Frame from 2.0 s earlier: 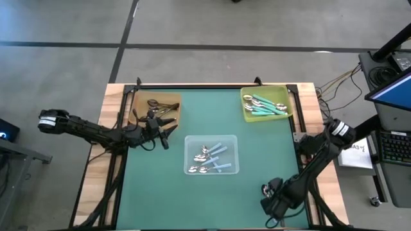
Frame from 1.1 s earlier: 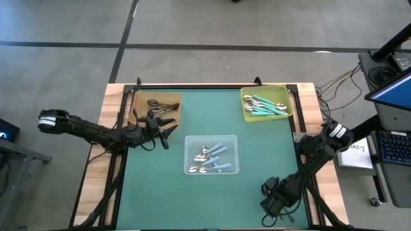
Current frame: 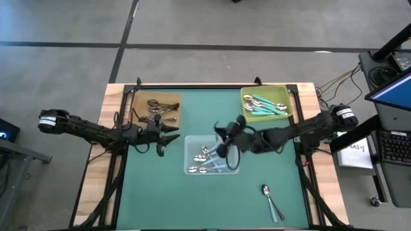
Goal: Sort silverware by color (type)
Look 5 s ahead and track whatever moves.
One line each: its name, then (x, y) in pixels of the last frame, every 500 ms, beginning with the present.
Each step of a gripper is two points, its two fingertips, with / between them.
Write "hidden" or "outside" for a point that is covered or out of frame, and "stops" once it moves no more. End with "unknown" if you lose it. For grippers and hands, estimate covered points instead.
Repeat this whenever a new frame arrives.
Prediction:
black spoon: (216, 131) (196, 128) (188, 128) (187, 124) (186, 113) (165, 100) (163, 106) hidden hidden hidden hidden
blue-handled spoon: (270, 202) (270, 202) (270, 202) (270, 202) (270, 202) (270, 202) (270, 202) (270, 202) (270, 202) (271, 202) (252, 182)
robot's left gripper: (179, 130)/(180, 135) (186, 131)/(186, 137) (189, 127)/(191, 135) (192, 130)/(192, 131) (189, 121)/(189, 121) (162, 102)/(162, 102) (163, 103)/(166, 106) (179, 103)/(182, 107) (181, 105)/(184, 110) (183, 109)/(185, 114) (182, 109)/(185, 114)
robot's right gripper: (216, 129)/(216, 129) (196, 127)/(196, 127) (188, 128)/(188, 128) (188, 129)/(188, 129) (196, 127)/(198, 123) (221, 137)/(224, 133) (244, 165)/(248, 162) (264, 197)/(268, 196) (271, 209)/(275, 207) (270, 208)/(273, 207) (267, 197)/(267, 197)

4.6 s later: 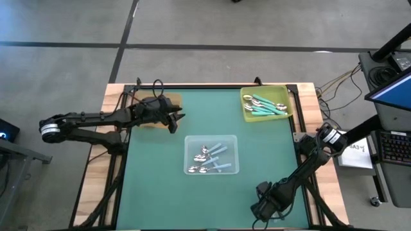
blue-handled spoon: (271, 202) (247, 177) (223, 151) (223, 154) (226, 157) stops
black spoon: (273, 202) (274, 198) (274, 194) (274, 194) (274, 194) (265, 177) (255, 161) (245, 144) (229, 132) (213, 119) (206, 114)
robot's left gripper: (182, 109)/(185, 114) (182, 109)/(185, 114) (182, 109)/(185, 114) (181, 111)/(184, 116) (181, 111)/(184, 116) (181, 111)/(184, 115) (182, 112)/(184, 116) (189, 124)/(189, 130) (201, 115)/(202, 121) (207, 116)/(208, 122) (208, 114)/(209, 117)
robot's right gripper: (270, 208)/(273, 207) (260, 189)/(260, 189) (225, 151)/(225, 151) (227, 161)/(229, 156) (262, 193)/(265, 189) (271, 196)/(274, 193) (270, 189)/(270, 189) (244, 144)/(244, 144) (218, 113)/(218, 113) (208, 112)/(208, 112) (206, 113)/(206, 113)

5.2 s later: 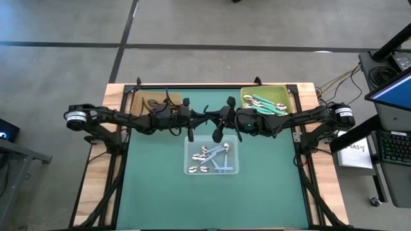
black spoon: (206, 113) (163, 103) hidden hidden hidden (157, 109) stops
robot's left gripper: (209, 116)/(209, 116) (195, 106)/(195, 106) (154, 96)/(154, 96) (160, 106)/(162, 109) (168, 121)/(169, 124) (163, 125)/(163, 129) stops
robot's right gripper: (205, 114)/(205, 114) (222, 119)/(224, 115) (244, 116)/(247, 113) (243, 123)/(245, 120) (250, 127)/(251, 125) (253, 129)/(254, 127) (254, 132)/(255, 130) stops

